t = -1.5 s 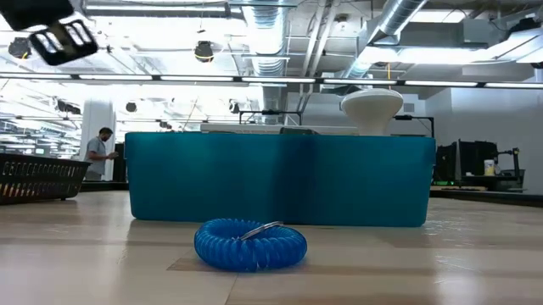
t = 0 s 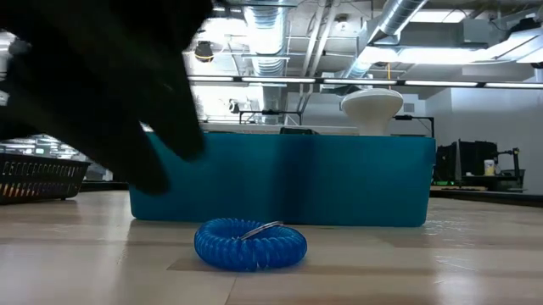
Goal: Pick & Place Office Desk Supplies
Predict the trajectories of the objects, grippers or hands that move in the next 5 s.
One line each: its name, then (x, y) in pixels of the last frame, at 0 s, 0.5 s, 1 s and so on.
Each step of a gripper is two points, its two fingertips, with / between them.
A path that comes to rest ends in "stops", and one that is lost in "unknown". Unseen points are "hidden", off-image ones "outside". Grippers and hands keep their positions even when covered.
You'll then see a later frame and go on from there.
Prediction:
blue coiled keychain: (250, 245) (239, 246) (227, 247) (134, 215) (12, 97) (1, 127) (3, 145) (6, 152) (8, 188) stops
robot's left gripper: (163, 188)/(194, 158) (205, 222)/(235, 211) (199, 283)/(230, 278) (78, 236)/(78, 236) outside outside outside outside/(5, 131) (20, 127)/(39, 131) (160, 73)/(168, 50) (254, 5)/outside

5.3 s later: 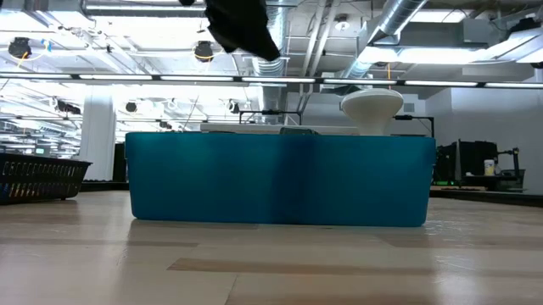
teal plastic bin: (280, 179) (280, 179) (280, 179) (280, 179) (280, 179) (280, 179) (266, 167) (271, 154) (276, 139) (283, 119) (278, 83)
robot's left gripper: (268, 55)/(253, 23) (272, 119)/(267, 105) (267, 155)/(264, 146) (268, 194)/(268, 193) (273, 202)/(275, 203) (276, 202)/(276, 202) (273, 183)/(273, 183) (276, 157)/(276, 157) (277, 137)/(277, 137) (287, 105)/(287, 105) (285, 58)/(285, 58)

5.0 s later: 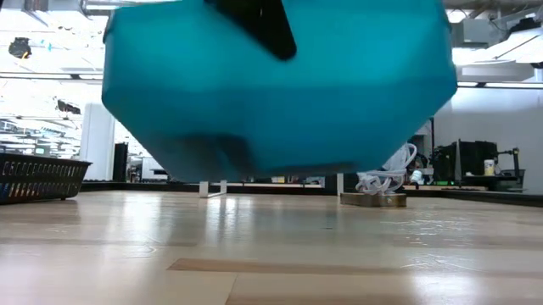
teal plastic bin: (278, 83) (263, 48) (235, 25) (200, 10) (177, 25) (168, 55) (174, 75) (157, 91) (147, 92) (162, 92) (192, 94)
robot's left gripper: (285, 58)/(285, 58) outside outside outside (186, 18)/(186, 18) (189, 58)/(189, 58) (211, 70)/(211, 70) (205, 104)/(205, 104) (193, 101)/(193, 101) (208, 89)/(208, 89) (244, 94)/(244, 94)

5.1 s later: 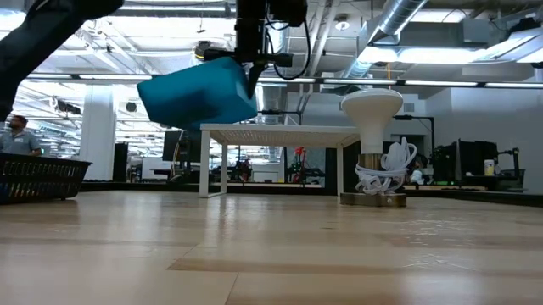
teal plastic bin: (199, 95) (200, 91) (222, 70) (264, 68) (266, 72) (258, 86) (249, 99) (247, 106) stops
robot's left gripper: (247, 96)/(247, 96) (244, 94)/(244, 94) (245, 69)/(245, 69) (255, 61)/(255, 61) (259, 62)/(259, 62) (245, 96)/(245, 96) (249, 94)/(247, 94) (259, 63)/(258, 63) (296, 31)/(306, 22) (307, 67)/(322, 59) (307, 85)/(322, 78)

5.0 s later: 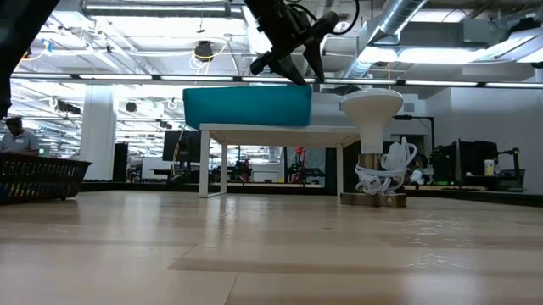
teal plastic bin: (247, 106) (247, 106) (264, 106) (280, 106) (274, 100) (258, 99) (250, 101) (245, 101) (243, 101) stops
robot's left gripper: (307, 85)/(322, 78) (309, 91)/(324, 83) (313, 100)/(321, 97) (312, 97)/(313, 97) (263, 81)/(263, 81) (227, 84)/(227, 84) (212, 81)/(212, 81) (211, 84)/(211, 84) (209, 85)/(209, 85) (210, 86)/(208, 84) (220, 67)/(217, 64)

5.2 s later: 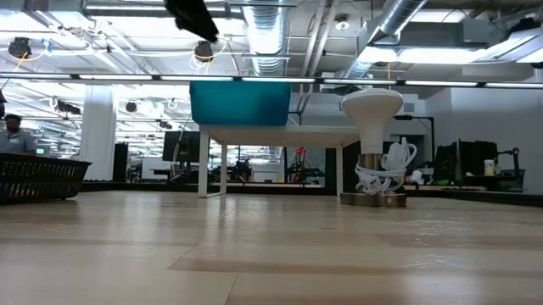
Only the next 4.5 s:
black slotted basket: (40, 178) (40, 178) (40, 178) (40, 178) (40, 178) (40, 178) (42, 179) (67, 155) (125, 94) (184, 33)
robot's left gripper: (217, 42)/(218, 36) (117, 32)/(127, 21) (28, 49)/(31, 39) outside (13, 123)/(40, 117) (31, 146)/(57, 146) (19, 175)/(43, 176) (39, 187)/(40, 187) (48, 124)/(48, 124) (123, 13)/(123, 13)

